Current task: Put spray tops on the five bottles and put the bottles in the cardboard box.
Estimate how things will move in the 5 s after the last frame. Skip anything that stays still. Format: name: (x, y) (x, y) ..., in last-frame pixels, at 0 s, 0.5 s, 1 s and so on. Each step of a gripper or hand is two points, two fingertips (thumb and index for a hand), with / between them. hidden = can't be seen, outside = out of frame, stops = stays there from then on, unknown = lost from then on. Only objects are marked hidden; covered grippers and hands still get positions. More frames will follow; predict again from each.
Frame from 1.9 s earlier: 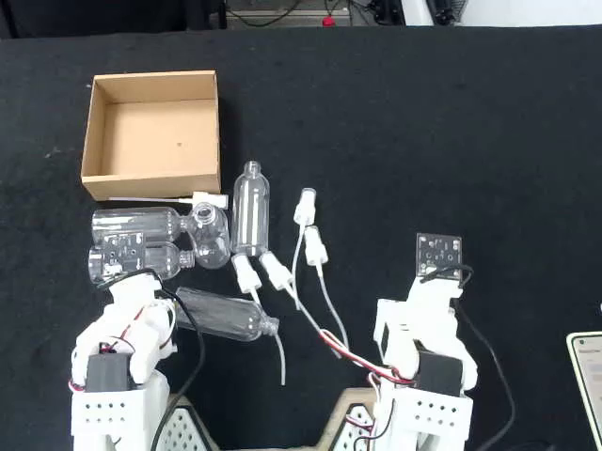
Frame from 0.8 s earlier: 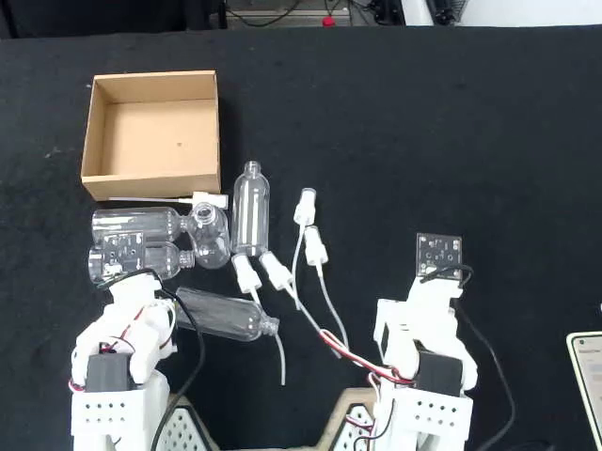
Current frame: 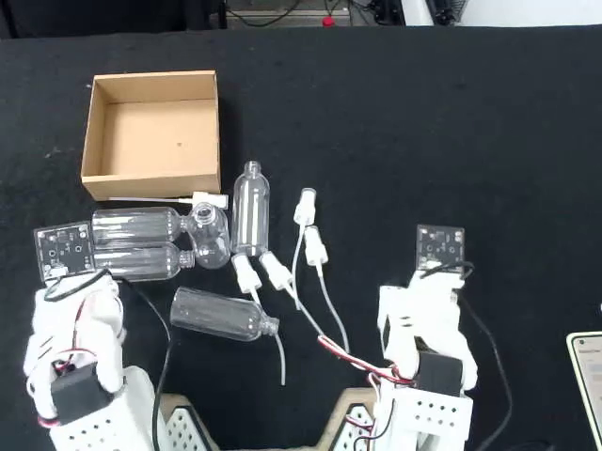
left gripper: (83, 261)/(100, 259) (120, 221)/(192, 217) (134, 221)/(202, 223) (159, 232)/(222, 244) (170, 234)/(232, 248) (172, 230)/(236, 241) (174, 226)/(241, 233) (179, 236)/(241, 250) (178, 228)/(242, 239) (182, 225)/(240, 233) (186, 224)/(238, 231)
right gripper: (397, 281)/(412, 281) (403, 246)/(421, 242) (393, 204)/(425, 196) (353, 214)/(386, 205) (337, 220)/(371, 211) (337, 224)/(371, 214) (337, 228)/(371, 218) stops

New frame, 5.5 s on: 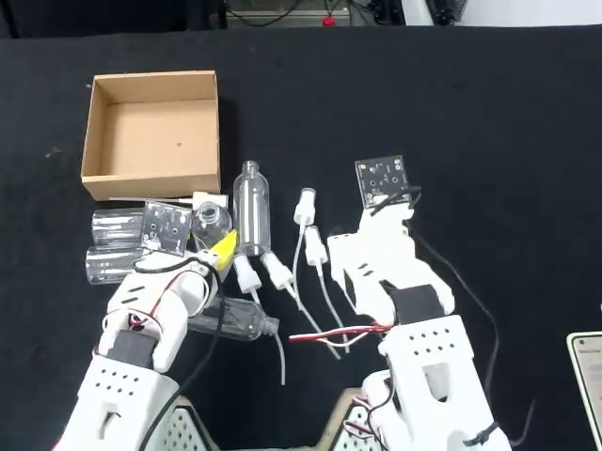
clear plastic bottle: (213, 234) (168, 233) (148, 236) (146, 240) (145, 242) (144, 244) (144, 244) (144, 244) (173, 239) (227, 243) (250, 249)
white spray top with tube: (322, 269) (322, 269) (322, 269) (331, 266) (353, 259) (377, 256) (379, 264) (393, 270) (402, 233) (366, 166) (311, 142)
left gripper: (191, 223)/(236, 229) (144, 230)/(191, 236) (124, 235)/(172, 241) (122, 238)/(169, 244) (118, 239)/(167, 244) (116, 240)/(166, 243) (116, 240)/(166, 243) (116, 240)/(166, 243) (149, 229)/(197, 238) (208, 225)/(253, 244) (233, 230)/(277, 252)
right gripper: (337, 231)/(371, 221) (337, 231)/(371, 221) (324, 240)/(357, 230) (319, 247)/(349, 238) (338, 243)/(362, 235) (359, 242)/(380, 236) (363, 251)/(384, 244) (378, 257)/(398, 250) (390, 214)/(413, 210) (349, 149)/(384, 145) (288, 129)/(331, 120)

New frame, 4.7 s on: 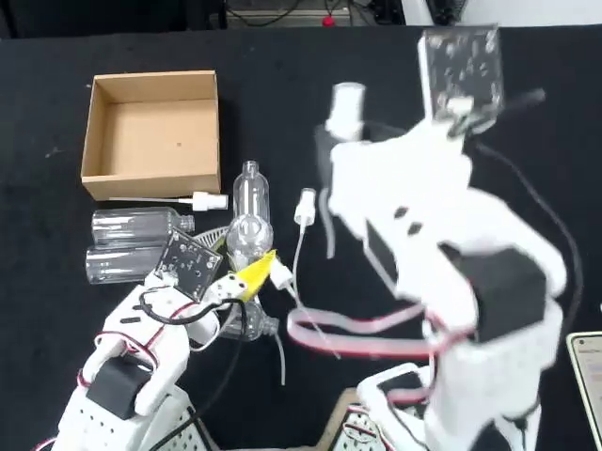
clear plastic bottle: (250, 247) (250, 250) (250, 253) (250, 255) (250, 256) (251, 256) (252, 256) (251, 255) (234, 248) (165, 214) (126, 140)
white spray top with tube: (340, 139) (291, 145) (257, 156) (261, 174) (262, 194) (257, 210) (253, 223) (249, 231) (228, 225) (152, 187) (109, 110)
left gripper: (232, 226)/(277, 250) (234, 232)/(277, 253) (235, 235)/(278, 257) (235, 236)/(278, 259) (235, 237)/(277, 260) (235, 237)/(276, 263) (235, 238)/(274, 265) (234, 237)/(273, 262) (215, 230)/(259, 247) (140, 198)/(191, 200) (99, 129)/(150, 126)
right gripper: (319, 126)/(360, 121) (268, 131)/(311, 119) (234, 144)/(275, 128) (239, 160)/(280, 147) (242, 183)/(280, 170) (237, 201)/(272, 184) (233, 214)/(266, 192) (249, 218)/(276, 198) (291, 208)/(308, 198) (306, 202)/(329, 190) (302, 208)/(324, 196)

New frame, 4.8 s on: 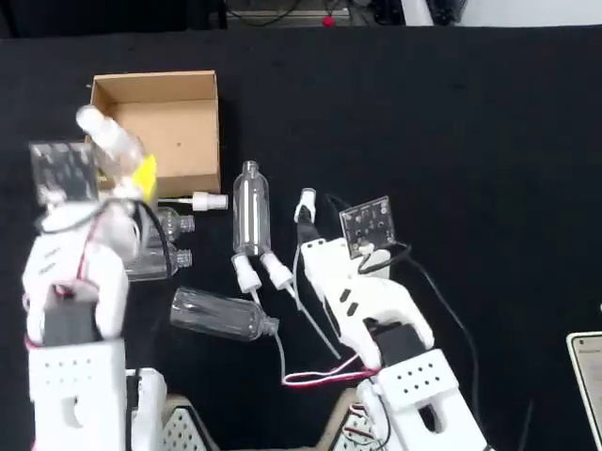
clear plastic bottle: (129, 169) (121, 96) (127, 92) (129, 92) (138, 98) (138, 94) (130, 89) (124, 89) (121, 90) stops
white spray top with tube: (110, 139) (107, 68) (118, 64) (120, 64) (130, 72) (129, 67) (120, 63) (114, 63) (110, 64) (105, 61) (105, 62)
left gripper: (102, 157)/(153, 154) (96, 86)/(144, 85) (104, 81)/(148, 83) (106, 80)/(149, 82) (115, 84)/(154, 87) (115, 79)/(155, 82) (107, 75)/(147, 76) (100, 76)/(140, 76) (97, 76)/(138, 75) (91, 74)/(136, 71) (88, 74)/(139, 70)
hand on the left: outside outside (21, 449)/(4, 434) (45, 447)/(8, 433) (63, 435)/(7, 412) (48, 415)/(5, 397) (39, 403)/(3, 389) (35, 397)/(3, 384) (30, 393)/(2, 379) (25, 391)/(1, 375) (17, 390)/(0, 378)

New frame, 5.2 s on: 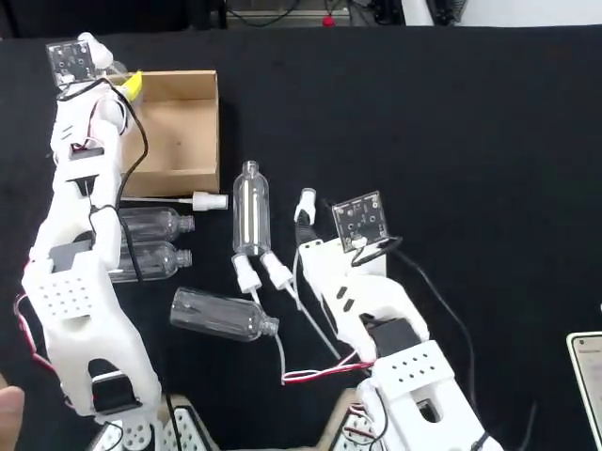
left gripper: (87, 74)/(141, 70) (86, 75)/(139, 73) (85, 81)/(140, 80) (79, 90)/(143, 90) (90, 158)/(150, 162) (92, 206)/(151, 209) (137, 253)/(186, 273) (181, 285)/(212, 315) (201, 307)/(228, 356) (217, 305)/(239, 358) (217, 305)/(239, 354)
right gripper: (301, 210)/(323, 199) (301, 210)/(323, 199) (301, 210)/(323, 199) (301, 210)/(323, 199) (301, 211)/(323, 199) (301, 211)/(323, 199) (303, 212)/(324, 200) (321, 218)/(343, 208) (358, 227)/(382, 220) stops
hand on the left: (14, 390)/(0, 380) (16, 405)/(0, 392) (19, 436)/(0, 420) outside outside outside outside outside outside outside outside

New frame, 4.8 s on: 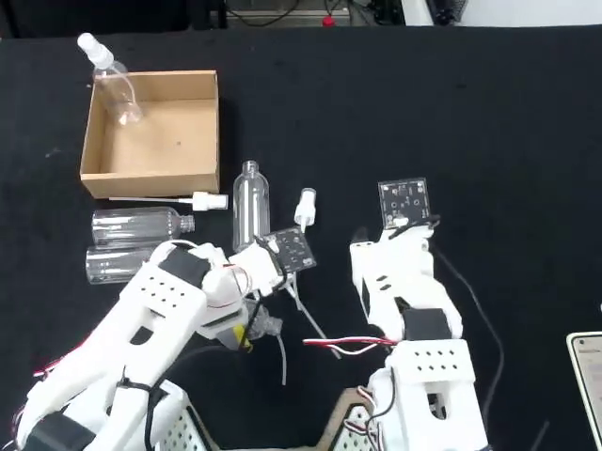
clear plastic bottle: (226, 314) (224, 335) (191, 334) (186, 335) (189, 338) (188, 335) (187, 333) (185, 326) (189, 311) (193, 294) (192, 282)
left gripper: (224, 297)/(246, 347) (207, 317)/(227, 365) (178, 314)/(200, 356) (174, 306)/(206, 341) (186, 300)/(232, 338) (187, 302)/(229, 338) (188, 303)/(226, 338) (189, 296)/(225, 326) (193, 276)/(231, 300) (189, 260)/(232, 275) (182, 251)/(227, 258)
right gripper: (361, 228)/(386, 223) (361, 229)/(386, 224) (361, 229)/(386, 224) (361, 229)/(386, 224) (361, 229)/(386, 224) (361, 229)/(386, 224) (361, 229)/(386, 224) (361, 229)/(386, 224) (350, 227)/(375, 221) (326, 217)/(351, 208) (303, 210)/(329, 202)

